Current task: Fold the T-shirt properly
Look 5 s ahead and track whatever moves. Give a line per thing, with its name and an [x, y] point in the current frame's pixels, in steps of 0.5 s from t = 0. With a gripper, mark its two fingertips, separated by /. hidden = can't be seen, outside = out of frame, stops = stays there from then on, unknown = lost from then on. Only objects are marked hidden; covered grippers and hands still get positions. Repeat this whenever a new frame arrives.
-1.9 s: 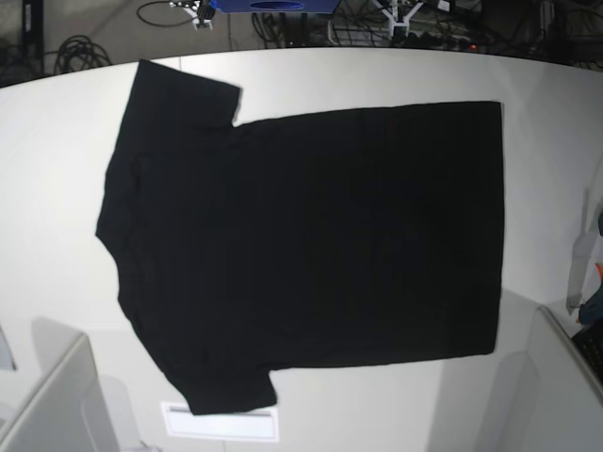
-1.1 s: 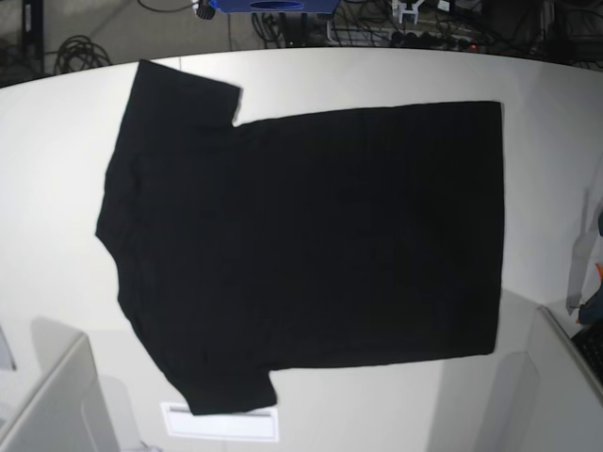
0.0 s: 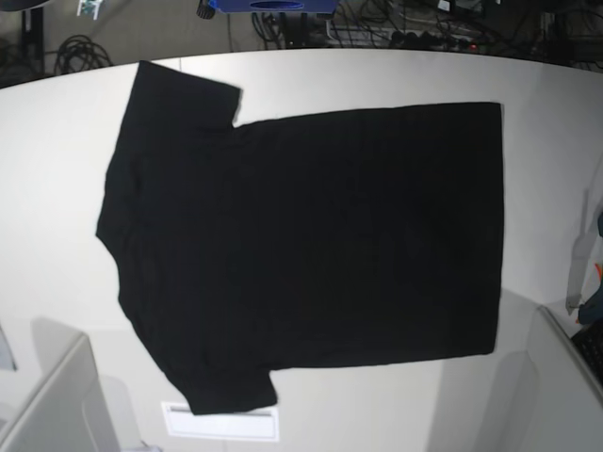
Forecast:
black T-shirt with sun print: [296, 239] [296, 239] [296, 239] [296, 240] [296, 240] [301, 223] [307, 202] [307, 224] [306, 241] stops
robot's left gripper: outside [487, 47]/[487, 47] [532, 91]/[506, 95] [540, 89]/[517, 96] [515, 112]/[493, 121] [491, 116]/[491, 117] [529, 97]/[528, 98] [518, 141]/[517, 141] [532, 194]/[531, 195] [512, 225]/[512, 226] [511, 226]/[510, 227]
robot's right gripper: outside [103, 108]/[80, 97] [111, 117]/[89, 104] [152, 118]/[129, 110] [150, 113]/[150, 113] [145, 113]/[145, 113] [126, 100]/[125, 99] [120, 185]/[119, 185] [148, 231]/[147, 231] [157, 252]/[156, 252] [162, 256]/[161, 256]

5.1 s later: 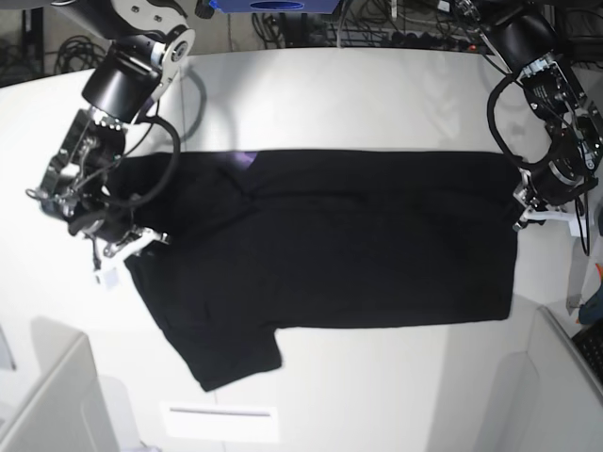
black T-shirt with sun print: [305, 246] [307, 246] [307, 246] [308, 237] [311, 215] [312, 176] stops
robot's left gripper: [513, 225]/[511, 229] [545, 170]/[525, 196] [529, 161]/[519, 191] [509, 172]/[502, 192] [508, 168]/[508, 170] [521, 111]/[520, 112] [521, 107]/[520, 109] [584, 95]/[563, 129] [586, 158]/[586, 159] [585, 150]/[585, 151] [573, 161]/[572, 162]
robot's right gripper: [160, 256]/[158, 255] [119, 201]/[96, 187] [126, 152]/[112, 135] [124, 176]/[114, 157] [118, 159]/[118, 159] [113, 97]/[113, 96] [114, 95]/[113, 94] [88, 119]/[76, 104] [146, 287]/[126, 277] [186, 307]/[160, 300] [191, 302]/[190, 302]

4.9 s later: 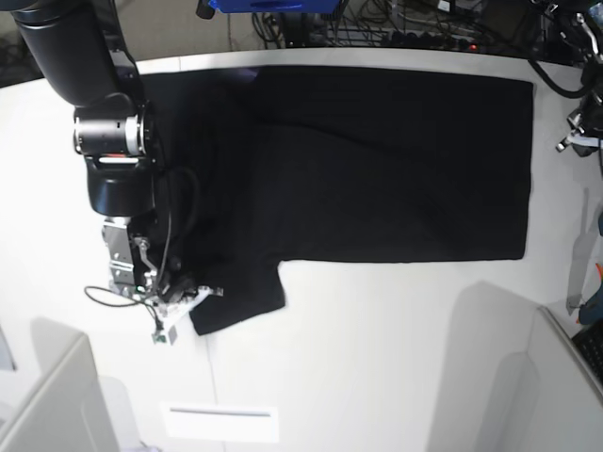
black T-shirt with sun print: [312, 174] [312, 174] [312, 174] [312, 174] [312, 173] [314, 160] [317, 137] [321, 126] [323, 122] stops
robot's left gripper: [579, 154]/[579, 154] [565, 219]/[532, 245] [546, 245]/[510, 265] [526, 254]/[512, 261] [510, 250]/[509, 251] [533, 234]/[531, 234] [541, 176]/[540, 176] [540, 160]/[539, 160] [547, 159]/[546, 159] [542, 152]/[510, 149] [521, 133]/[521, 133]
robot's right gripper: [192, 302]/[189, 301] [193, 302]/[192, 302] [195, 301]/[194, 301] [195, 301]/[194, 301] [192, 309]/[191, 309] [144, 277]/[143, 277] [134, 187]/[133, 187] [145, 127]/[145, 127] [142, 126]/[141, 126] [148, 119]/[132, 111] [161, 141]/[161, 141]

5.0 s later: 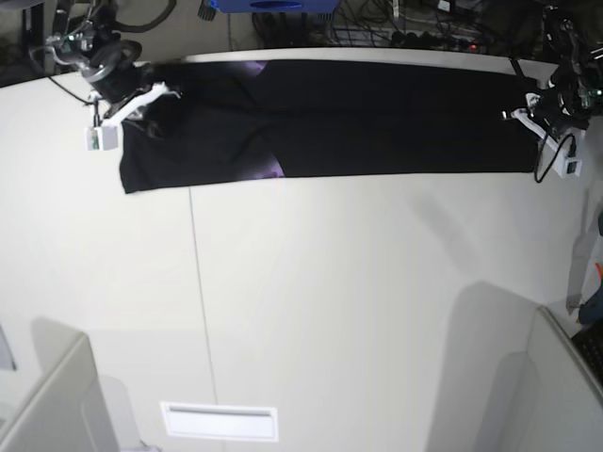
black T-shirt with sun print: [323, 121] [315, 166] [308, 201] [308, 201] [307, 201] [302, 199] [290, 199] [279, 199] stops
robot's left gripper: [521, 133]/[521, 133] [488, 162]/[487, 162] [485, 213]/[485, 213] [539, 178]/[507, 202] [502, 198]/[490, 208] [526, 210]/[523, 211] [390, 193]/[387, 193] [348, 205]/[344, 204] [342, 214]/[338, 214] [339, 218]/[335, 218] [314, 214]/[291, 206]
robot's right gripper: [161, 141]/[161, 141] [146, 175]/[146, 175] [137, 220]/[137, 220] [133, 233]/[132, 233] [142, 222]/[142, 222] [142, 223]/[141, 223] [142, 223]/[142, 223] [142, 223]/[142, 223] [142, 224]/[142, 224] [142, 224]/[141, 224] [140, 231]/[140, 231]

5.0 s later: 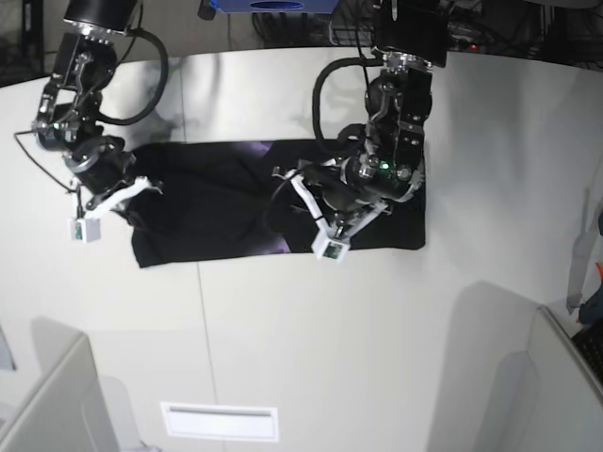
black T-shirt with sun print: [276, 199] [276, 199] [276, 199] [274, 200] [266, 208] [284, 210] [303, 210] [308, 208] stops
robot's left gripper: [314, 214]/[291, 206] [448, 209]/[447, 209] [503, 186]/[502, 186] [442, 204]/[442, 204] [376, 215]/[376, 215] [355, 221]/[355, 221] [367, 213]/[367, 213] [394, 195]/[394, 195] [471, 149]/[471, 149] [479, 146]/[479, 145] [479, 146]/[479, 146]
robot's right gripper: [140, 231]/[140, 231] [131, 230]/[103, 217] [147, 222]/[122, 209] [162, 212]/[150, 207] [161, 236]/[157, 235] [258, 239]/[253, 239] [328, 225]/[323, 225] [328, 221]/[324, 220] [330, 229]/[325, 229] [334, 231]/[329, 231] [368, 219]/[338, 221]

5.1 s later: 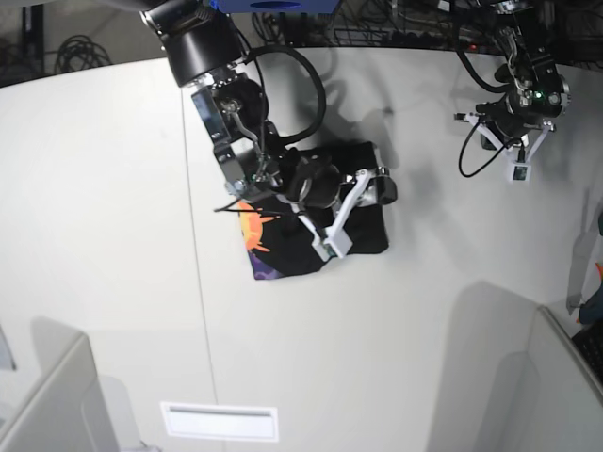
black T-shirt with sun print: [311, 208] [326, 206] [326, 205] [326, 205] [331, 204] [341, 192] [285, 155] [284, 159] [284, 156] [284, 163] [284, 166]
robot's left gripper: [485, 145]/[485, 145] [504, 139]/[504, 139] [468, 173]/[464, 172] [402, 199]/[366, 200] [367, 195]/[360, 197] [376, 219]/[370, 212] [287, 204]/[287, 194] [279, 202]/[281, 192] [286, 203]/[286, 193] [283, 225]/[284, 198] [322, 288]/[322, 288]
robot's right gripper: [388, 205]/[358, 210] [439, 184]/[409, 200] [274, 240]/[274, 240] [251, 213]/[251, 213] [227, 207]/[226, 207] [165, 183]/[165, 183] [126, 155]/[126, 155] [125, 156]/[125, 156] [126, 159]/[126, 159] [127, 157]/[126, 157] [112, 147]/[112, 147]

